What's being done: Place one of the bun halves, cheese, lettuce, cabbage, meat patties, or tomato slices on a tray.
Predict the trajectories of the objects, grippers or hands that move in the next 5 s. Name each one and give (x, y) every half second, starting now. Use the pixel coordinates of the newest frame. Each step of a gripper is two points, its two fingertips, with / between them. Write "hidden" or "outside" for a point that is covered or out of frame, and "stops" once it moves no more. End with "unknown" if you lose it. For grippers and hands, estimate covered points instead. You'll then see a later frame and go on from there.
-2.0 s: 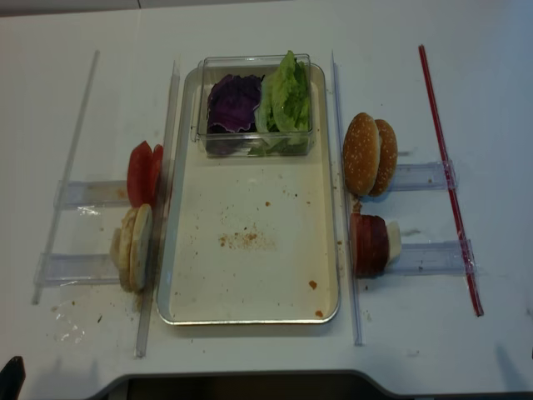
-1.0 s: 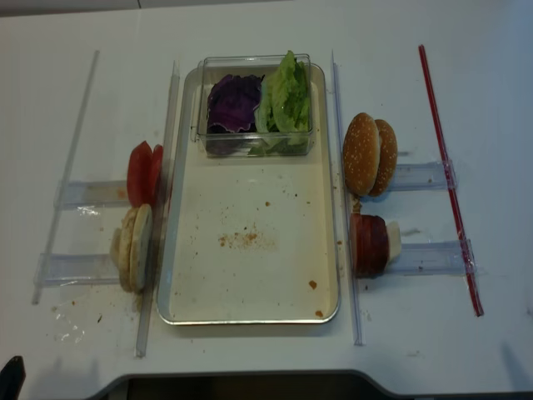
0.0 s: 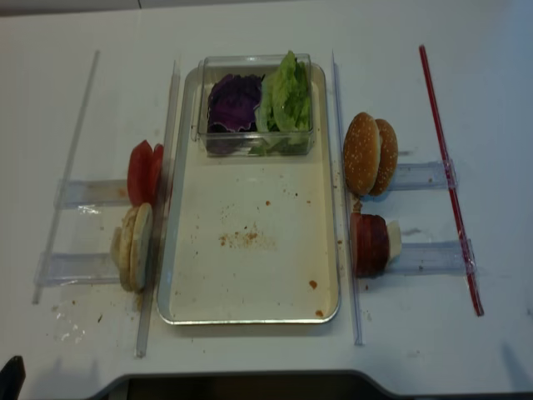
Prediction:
left black gripper: (0, 353)/(19, 357) (0, 368)/(8, 371) (17, 351)/(25, 354) (61, 285)/(83, 287) (94, 242)/(126, 244) (112, 232)/(148, 236) (124, 233)/(161, 236) (130, 239)/(165, 242) (131, 242)/(161, 245) (132, 242)/(150, 244) (132, 242)/(149, 244)

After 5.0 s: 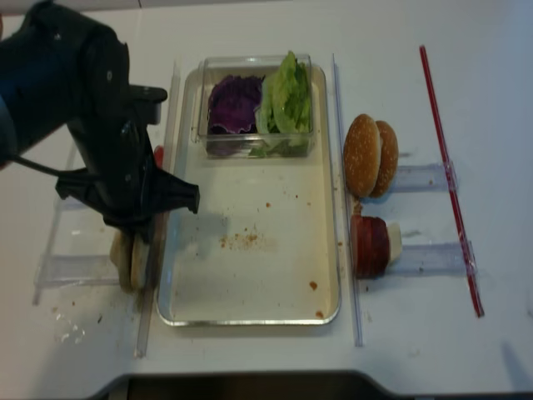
plain bottom bun half: (142, 248) (147, 236) (181, 234) (214, 232) (248, 231) (251, 229) (254, 227) (256, 227) (256, 234) stops
left black gripper: (132, 242)/(149, 244) (134, 227)/(152, 231) (166, 225)/(184, 229) (197, 222)/(215, 227) (228, 220)/(247, 225) (229, 220)/(248, 224) (230, 219)/(249, 222) (228, 221)/(248, 222) (215, 230)/(235, 227) (198, 210)/(219, 207) (197, 191)/(219, 191)

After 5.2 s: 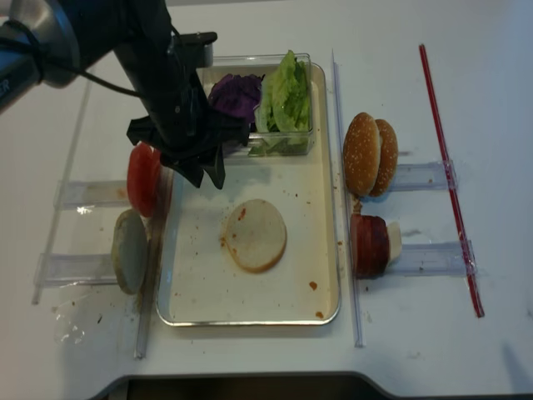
left black gripper: (198, 188)/(221, 188) (148, 137)/(175, 141) (98, 171)/(121, 175) (49, 221)/(68, 224) (0, 271)/(15, 273) (0, 317)/(0, 318) outside outside outside outside (0, 362)/(27, 369)

